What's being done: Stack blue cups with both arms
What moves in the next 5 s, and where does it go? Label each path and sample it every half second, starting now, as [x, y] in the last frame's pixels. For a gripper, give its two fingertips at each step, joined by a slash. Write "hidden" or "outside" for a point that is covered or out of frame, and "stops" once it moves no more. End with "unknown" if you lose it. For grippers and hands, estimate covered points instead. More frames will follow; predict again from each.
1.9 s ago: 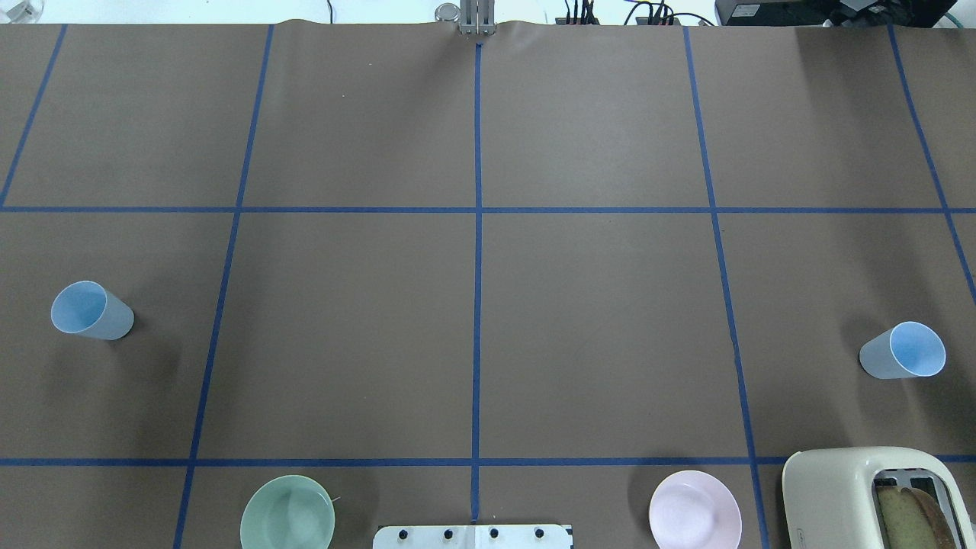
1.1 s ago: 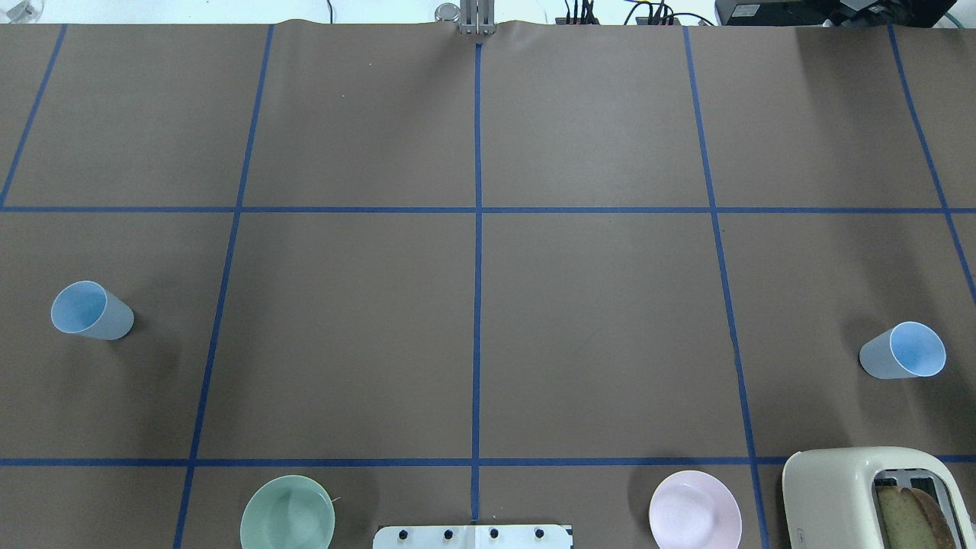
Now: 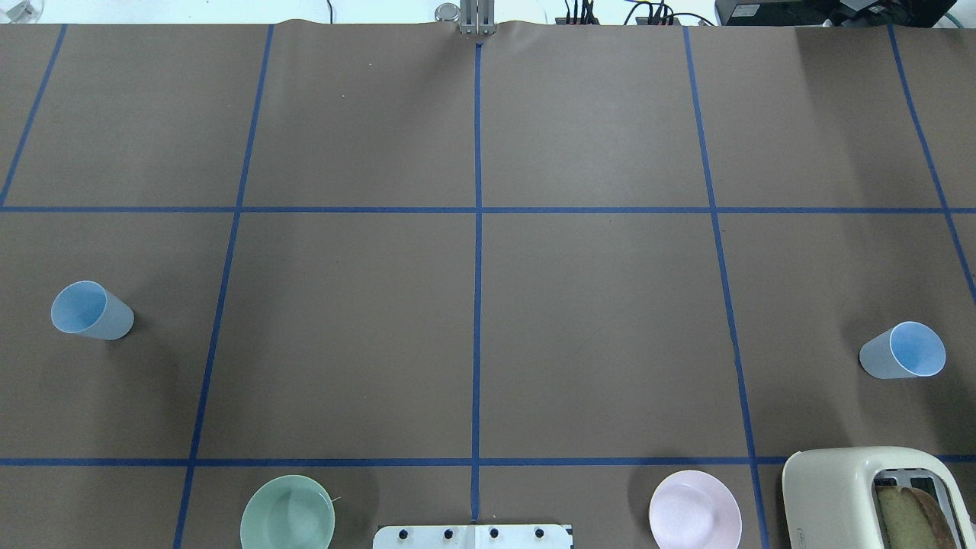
light blue cup: [92, 311] [92, 311] [92, 311] [92, 311] [93, 310] [103, 304] [159, 275] [216, 246] [269, 220] [295, 225] [321, 230]
robot's left gripper: outside outside/[31, 266] [15, 277]/[66, 289] [32, 290]/[82, 304] [54, 298]/[89, 309] [83, 300]/[84, 300] [122, 278]/[123, 279] [189, 224]/[190, 224] [246, 220]/[248, 220] [272, 222]/[274, 222] [296, 229]/[298, 229]
robot's right gripper: outside [974, 269]/outside [972, 268]/outside [971, 267]/outside [971, 267]/outside [969, 267]/outside [948, 281]/outside [926, 301]/outside [924, 327]/[974, 325] [929, 347]/outside [914, 343]/[965, 339]

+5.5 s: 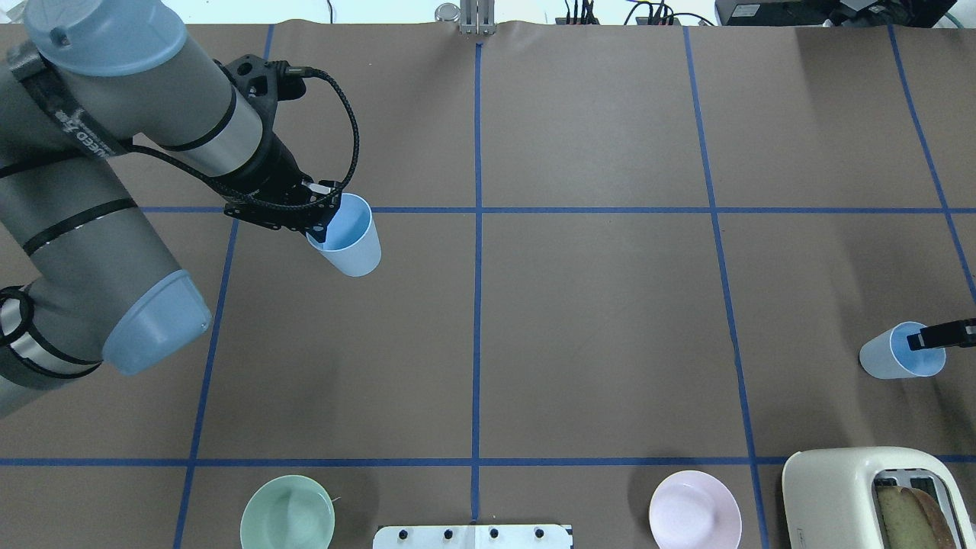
light blue cup: [345, 235] [349, 233] [364, 231] [398, 239] [428, 257] [448, 273] [462, 287] [471, 296] stops
light blue cup: [903, 351] [903, 351] [903, 343] [901, 310] [873, 241] [859, 200] [853, 175] [850, 158] [851, 153] [826, 135] [779, 106]
robot's left gripper: [320, 235]/[322, 235] [325, 234]/[327, 234] [342, 230]/[344, 230] [375, 240]/[377, 240] [407, 253]/[408, 253] [432, 278]/[434, 278] [446, 289]/[447, 289] [449, 294]/[450, 294] [451, 296]/[454, 296] [426, 287]/[481, 285] [352, 229]/[412, 230]
robot's right gripper: [910, 343]/[958, 339] [916, 349]/[937, 347] [921, 344]/[924, 343] [919, 309]/[921, 310] [892, 241]/[894, 241] [876, 193]/[878, 194] [872, 173]/[874, 174] [872, 162]/[875, 162] [873, 159]/[876, 159] [866, 141]/[869, 141] [810, 108]/[812, 109]

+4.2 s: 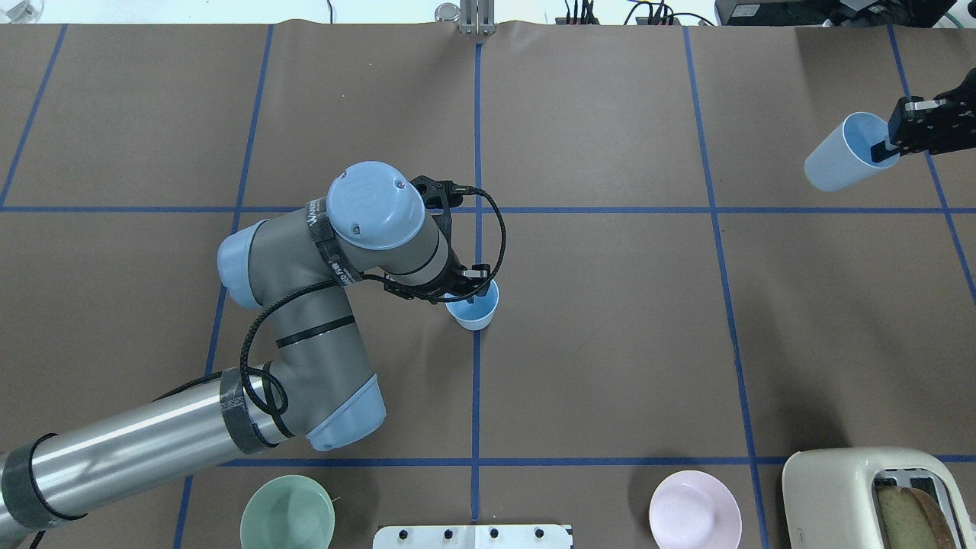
light blue cup: [851, 151] [804, 122] [738, 117] [650, 150] [594, 175] [538, 201] [505, 227] [491, 255] [477, 283] [472, 285] [468, 282]
robot's left gripper: [443, 297]/[465, 296] [403, 264]/[462, 262] [305, 197]/[364, 200] [196, 153]/[252, 162] [108, 146]/[162, 163] [54, 145]/[107, 166] outside/[32, 143] outside outside stops
robot's right gripper: [873, 156]/[875, 156] [849, 113]/[851, 114] [767, 121]/[770, 122] [663, 162]/[666, 163] [598, 193]/[601, 194] [555, 205]/[558, 206] [526, 234]/[529, 235] [510, 267]/[513, 268] [505, 288]/[508, 289] [502, 289]/[505, 289] [493, 284]/[496, 285]

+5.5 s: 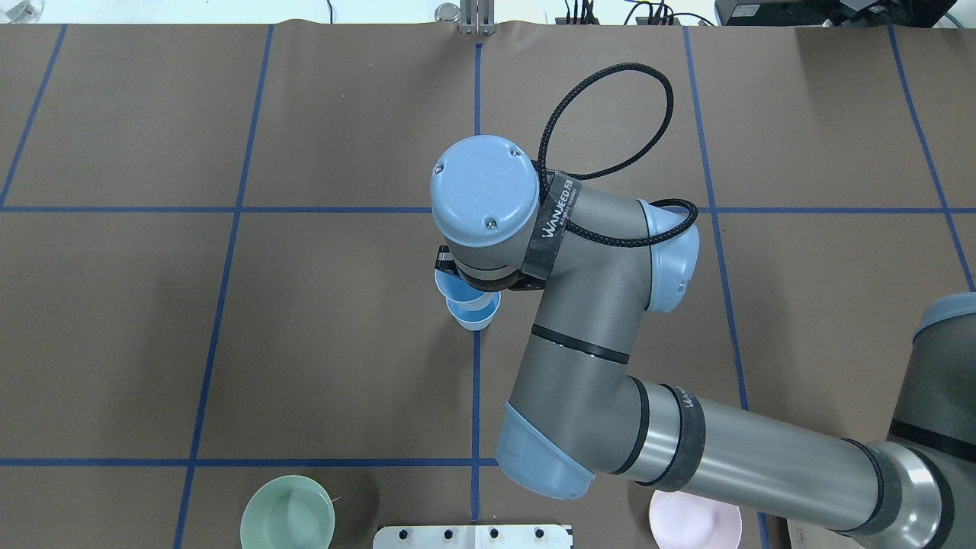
robot's right gripper: [491, 283]/[494, 284] [487, 281]/[490, 281] [488, 281]/[491, 281] [493, 283]/[496, 284] [484, 279]/[497, 282] [473, 243]/[532, 252] [581, 138]/[650, 144] [789, 90]/[858, 87] outside outside outside

